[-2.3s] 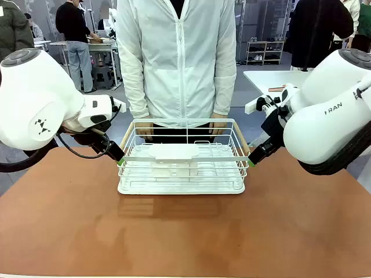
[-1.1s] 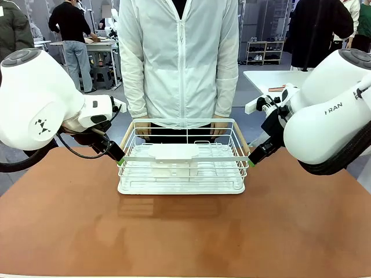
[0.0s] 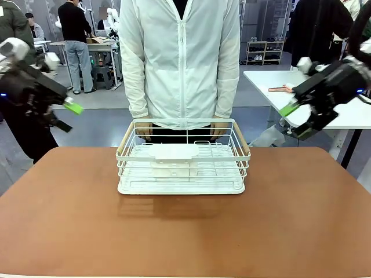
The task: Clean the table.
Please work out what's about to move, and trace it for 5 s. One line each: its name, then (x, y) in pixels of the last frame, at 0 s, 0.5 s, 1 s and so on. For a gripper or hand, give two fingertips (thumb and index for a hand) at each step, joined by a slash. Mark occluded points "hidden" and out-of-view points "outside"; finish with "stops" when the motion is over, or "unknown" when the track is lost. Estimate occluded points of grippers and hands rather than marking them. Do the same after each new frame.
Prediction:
pink lint roller: (284, 89) (284, 89) (284, 89) (284, 89) (284, 89) (284, 89) (284, 89) (275, 86) (226, 86) (152, 89) (101, 93)
hand on the left: (151, 136)/(149, 141) (151, 136)/(149, 141) (151, 136)/(149, 141) (152, 138)/(150, 143) (162, 139)/(159, 145) (188, 137)/(184, 143) (216, 127)/(211, 133) (217, 119)/(212, 124) (183, 108)/(177, 114) (134, 97)/(126, 102) (98, 92)/(89, 98)
hand on the right: (212, 133)/(212, 140) (211, 133)/(212, 140) (211, 133)/(212, 140) (211, 129)/(212, 134) (225, 114)/(228, 117) (255, 87)/(262, 87) (271, 86)/(278, 86) (269, 83)/(276, 84) (244, 84)/(249, 86) (207, 91)/(210, 95) (190, 101)/(192, 106)
robot's left gripper: (85, 116)/(75, 131) (28, 92)/(27, 117) outside/(1, 110) outside outside stops
robot's right gripper: (291, 135)/(278, 117) (348, 111)/(351, 75) outside outside outside stops

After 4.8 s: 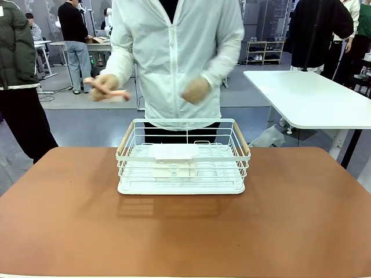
pink lint roller: (108, 91) (91, 97) (74, 103) (56, 109) (57, 109) (59, 108) (59, 109) (59, 110) (60, 110) stops
hand on the left: (104, 90)/(96, 96) (88, 94)/(78, 100) (71, 99)/(60, 105) (54, 103)/(42, 110) (55, 103)/(43, 110) (56, 103)/(44, 109) (57, 103)/(45, 110) (58, 104)/(45, 110) (58, 104)/(45, 109) (59, 105)/(46, 105) (60, 105)/(46, 100)
hand on the right: (185, 95)/(187, 101) (197, 109)/(199, 115) (210, 123)/(211, 129) (223, 137)/(224, 143) stops
robot's left gripper: outside outside outside outside outside (10, 71)/outside (34, 93)/(18, 121) (46, 94)/(31, 122) (52, 94)/(37, 121) (55, 100)/(45, 118) (54, 106)/(52, 110)

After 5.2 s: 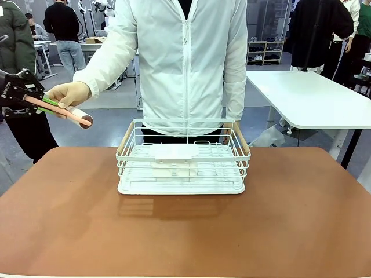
white wire dish rack: (183, 158) (183, 158) (183, 158) (183, 158) (185, 150) (190, 130) (196, 111) (189, 98) (165, 97) (153, 91) (162, 89)
pink lint roller: (63, 112) (63, 112) (63, 112) (63, 112) (63, 112) (63, 112) (63, 112) (63, 112) (63, 112) (74, 119) (97, 133)
hand on the left: (61, 105)/(46, 98) (65, 113)/(55, 114) (110, 126)/(106, 132) (132, 133)/(128, 140) (125, 127)/(123, 133) (130, 107)/(132, 116) (134, 88)/(140, 99) (133, 75)/(140, 88) (123, 75)/(127, 86) (116, 73)/(119, 85) (125, 73)/(127, 85)
hand on the right: (224, 137)/(224, 143) (223, 137)/(223, 143) (220, 137)/(221, 143) (228, 135)/(232, 142) (240, 125)/(243, 133) (244, 108)/(243, 118) (249, 90)/(242, 103) (242, 81)/(233, 95) (216, 84)/(211, 97) (202, 80)/(197, 93) (208, 78)/(203, 88)
robot's left gripper: (55, 105)/(52, 111) (55, 104)/(51, 110) (55, 105)/(52, 111) (55, 105)/(52, 111) (55, 105)/(52, 111) (55, 105)/(52, 111) (55, 105)/(52, 111) (55, 105)/(52, 111) (55, 105)/(52, 111) (61, 109)/(57, 115) (95, 123)/(90, 126)

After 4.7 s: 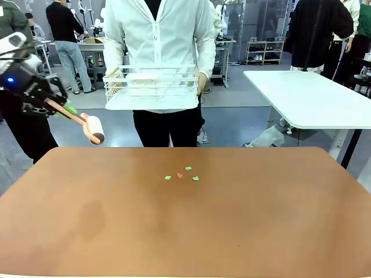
white wire dish rack: (152, 88) (169, 89) (173, 87) (174, 87) (175, 88) stops
pink lint roller: (81, 123) (108, 140) (108, 140) (118, 149) (131, 160) (139, 165) (145, 165) (161, 165) (179, 165) (193, 164) (201, 156)
red paper scrap: (180, 175) (180, 175) (180, 175) (180, 175) (180, 175) (180, 175) (180, 175) (180, 175) hidden (205, 167) (210, 159)
hand on the left: (115, 72)/(117, 85) (132, 74)/(134, 86) (132, 70)/(134, 83) (133, 70)/(135, 83) (134, 71)/(136, 84) stops
hand on the right: (199, 78)/(194, 90) (213, 78)/(209, 87) (217, 73)/(211, 85) (218, 73)/(211, 85) stops
robot's left gripper: (73, 113)/(69, 118) (101, 129)/(97, 132) (101, 130)/(97, 132) (112, 136)/(107, 138) (126, 151)/(121, 153) (133, 155)/(129, 157) (139, 156)/(135, 158) (154, 156)/(150, 159) (171, 156)/(167, 159) (187, 157)/(183, 160) (196, 156)/(192, 159)

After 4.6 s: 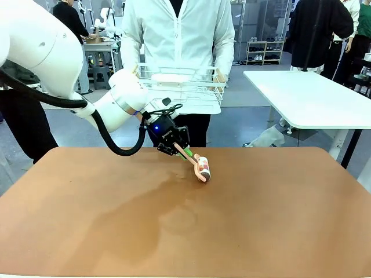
white wire dish rack: (176, 90) (176, 90) (177, 90) (180, 90) (182, 90) (183, 90) (185, 90) (182, 100) (177, 118) (171, 136) (170, 147)
pink lint roller: (196, 164) (202, 154) (202, 141) (176, 124) (120, 108) (59, 102) stops
green paper scrap: hidden hidden (213, 146) (187, 131) (129, 119) (66, 114) stops
red paper scrap: (205, 167) (212, 157) (213, 146) (186, 131) (129, 119) (66, 115) stops
green paper scrap: hidden hidden (210, 138) (184, 122) (129, 106) (69, 101) stops
hand on the left: (135, 72)/(137, 86) (136, 72)/(138, 86) (137, 72)/(139, 86) (138, 72)/(140, 86) (140, 72)/(142, 86) (140, 72)/(143, 87) (143, 72)/(145, 87) (139, 81)/(140, 95) (130, 97)/(131, 109) (122, 112)/(121, 124) (124, 119)/(122, 129)
hand on the right: (219, 75)/(212, 88) (219, 75)/(213, 88) (220, 75)/(214, 88) (222, 75)/(217, 88) (224, 74)/(218, 88) (225, 74)/(219, 88) (227, 74)/(221, 88) (227, 82)/(221, 95) (225, 96)/(219, 108) (224, 110)/(218, 122) (224, 117)/(220, 127)
robot's left gripper: (190, 157)/(185, 159) (198, 157)/(194, 160) (200, 132)/(196, 136) (172, 114)/(166, 117) (118, 96)/(112, 97) (53, 91)/(45, 91) stops

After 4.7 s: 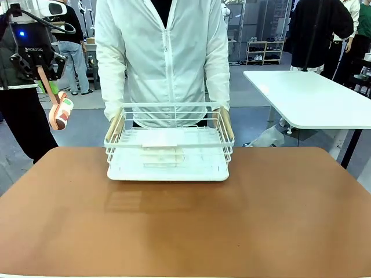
white wire dish rack: (169, 143) (170, 149) (171, 155) (172, 162) stops
pink lint roller: (58, 104) (58, 104) (58, 104) (58, 104) (58, 104) (58, 104) (64, 107) (75, 112) (79, 129) (82, 145) (83, 154)
green paper scrap: hidden hidden hidden hidden hidden hidden hidden (81, 121) (88, 136) (90, 151) (92, 160)
hand on the left: (119, 119)/(118, 130) (127, 119)/(125, 128) (135, 118)/(133, 127) (143, 118)/(140, 126) (143, 119)/(141, 127) (141, 121)/(139, 129) (137, 122)/(135, 130) (139, 123)/(138, 131) (147, 127)/(146, 134) stops
hand on the right: (223, 115)/(217, 127) (225, 118)/(222, 128) (227, 120)/(226, 128) (230, 122)/(231, 129) (227, 122)/(229, 129) (220, 123)/(221, 131) (207, 127)/(208, 134) stops
robot's left gripper: (55, 93)/(47, 92) (55, 93)/(47, 92) (55, 93)/(47, 92) (55, 93)/(47, 92) (55, 93)/(47, 92) (55, 93)/(47, 92) (63, 95)/(55, 95) (77, 100)/(73, 103) (78, 115)/(75, 119) (79, 134)/(76, 137) (80, 143)/(77, 147)

